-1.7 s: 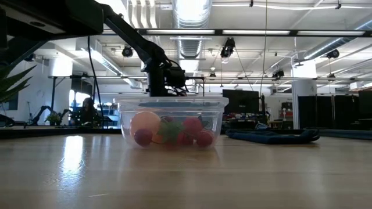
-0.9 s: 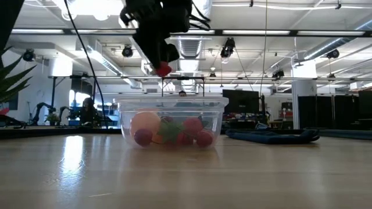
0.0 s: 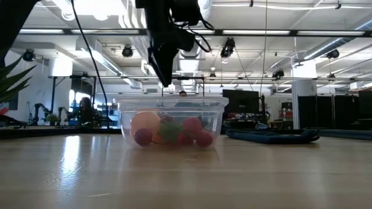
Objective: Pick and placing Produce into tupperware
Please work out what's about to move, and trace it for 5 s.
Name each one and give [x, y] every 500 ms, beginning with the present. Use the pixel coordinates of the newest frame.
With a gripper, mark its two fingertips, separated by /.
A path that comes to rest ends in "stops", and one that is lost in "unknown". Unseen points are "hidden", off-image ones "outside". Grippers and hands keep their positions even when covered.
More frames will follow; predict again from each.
robot's left gripper: [167, 88]/[169, 86] [175, 118]/[186, 114] [179, 135]/[191, 132] [182, 137]/[190, 136] [189, 88]/[193, 84] [169, 94]/[174, 89] [174, 87]/[185, 84] [166, 135]/[178, 135] [177, 138]/[187, 138] [177, 128]/[183, 128] [178, 86]/[179, 80]

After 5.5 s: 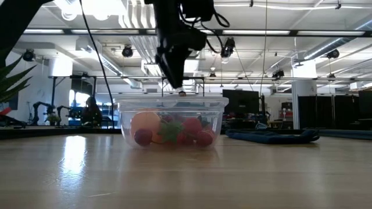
robot's left gripper: [176, 91]/[179, 90] [191, 119]/[197, 116] [198, 125]/[197, 127] [191, 131]/[190, 133] [186, 133]/[185, 134] [194, 127]/[193, 129] [198, 128]/[197, 131] [194, 138]/[192, 141] [195, 137]/[194, 140] [200, 136]/[201, 138] [200, 138]/[200, 139]

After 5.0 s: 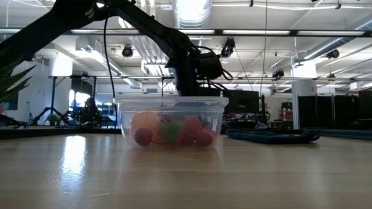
small dark red fruit: hidden hidden [176, 77] [156, 78] hidden hidden hidden hidden hidden hidden hidden
robot's left gripper: [200, 138]/[200, 139] [196, 127]/[196, 127] [182, 64]/[182, 62] [153, 89]/[154, 83] [149, 49]/[150, 34] outside outside outside outside [86, 23]/outside [91, 36]/[75, 19]
robot's right gripper: outside/[309, 1] outside/[310, 1] outside/[311, 2] outside/[312, 3] outside/[312, 3] outside outside outside outside outside outside

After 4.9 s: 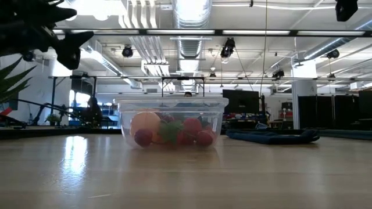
robot's left gripper: [90, 35]/[74, 17] [92, 45]/[76, 30] [93, 57]/[78, 44] [93, 55]/[79, 41] [94, 55]/[79, 41] [95, 55]/[82, 42] [97, 55]/[85, 42] [96, 57]/[85, 44] [97, 59]/[85, 46] stops
robot's right gripper: outside outside/[309, 0] outside/[302, 15] outside/[295, 20] [271, 12]/[264, 29] [270, 10]/[264, 30] [284, 15]/[278, 34] [295, 28]/[289, 45] [293, 42]/[288, 55] [294, 52]/[289, 63] [292, 61]/[288, 70]

